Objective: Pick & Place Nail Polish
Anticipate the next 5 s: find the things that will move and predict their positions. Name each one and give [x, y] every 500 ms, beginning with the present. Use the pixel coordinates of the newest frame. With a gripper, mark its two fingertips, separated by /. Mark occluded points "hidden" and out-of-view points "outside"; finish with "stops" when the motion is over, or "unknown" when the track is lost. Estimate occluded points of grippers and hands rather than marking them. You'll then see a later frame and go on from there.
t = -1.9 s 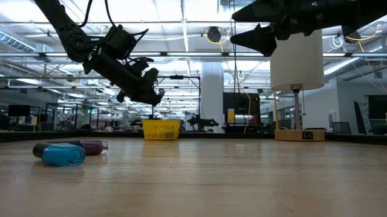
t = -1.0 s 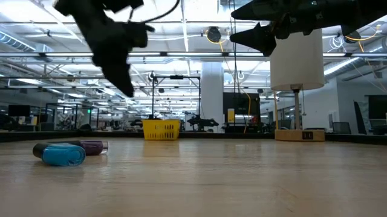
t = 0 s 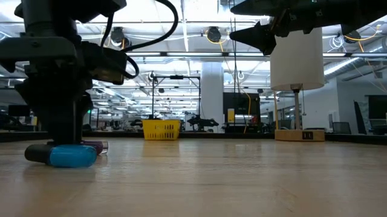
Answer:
purple nail polish bottle: [79, 148] [84, 148] [89, 148] [91, 148] [92, 148] [94, 148] [111, 145] [163, 89] [174, 70] hidden hidden
robot's left gripper: [74, 156]/[67, 155] [68, 155]/[65, 158] [80, 150]/[62, 158] [99, 143]/[74, 155] [111, 148]/[82, 156] [112, 150]/[86, 155] [100, 152]/[97, 153] [160, 94]/[158, 93] [170, 82]/[171, 82] [160, 107]/[161, 107] [165, 123]/[167, 123]

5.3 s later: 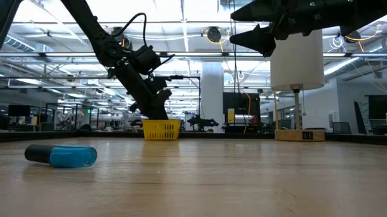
blue nail polish bottle: [61, 156] [61, 156] [61, 156] [61, 156] [61, 156] [63, 156] [88, 122] [105, 79] [109, 74] [133, 85] [151, 92]
robot's left gripper: [164, 123]/[168, 122] [153, 104]/[155, 103] [122, 69]/[106, 59] [64, 136]/[19, 138] [72, 161]/[35, 170] [55, 170]/[26, 177] [65, 148]/[58, 149] [97, 99]/[92, 97] [103, 90]/[101, 89] [135, 97]/[135, 96] [146, 95]/[146, 94]

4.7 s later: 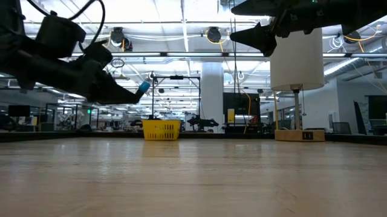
blue nail polish bottle: [143, 90] [157, 93] [164, 108] hidden hidden hidden hidden hidden hidden hidden hidden
robot's left gripper: [140, 100]/[140, 99] [153, 100]/[154, 99] [159, 113]/[161, 113] [141, 114]/[150, 112] [109, 59]/[104, 47] [88, 38]/[75, 21] [96, 51]/[84, 38] stops
robot's right gripper: [231, 12]/[229, 36] [231, 12]/[229, 36] [232, 13]/[229, 37] [232, 16]/[229, 39] [276, 1]/[263, 22] [308, 7]/[293, 28] [314, 18]/[297, 36] [324, 32]/[304, 46] [328, 38]/[305, 55] stops

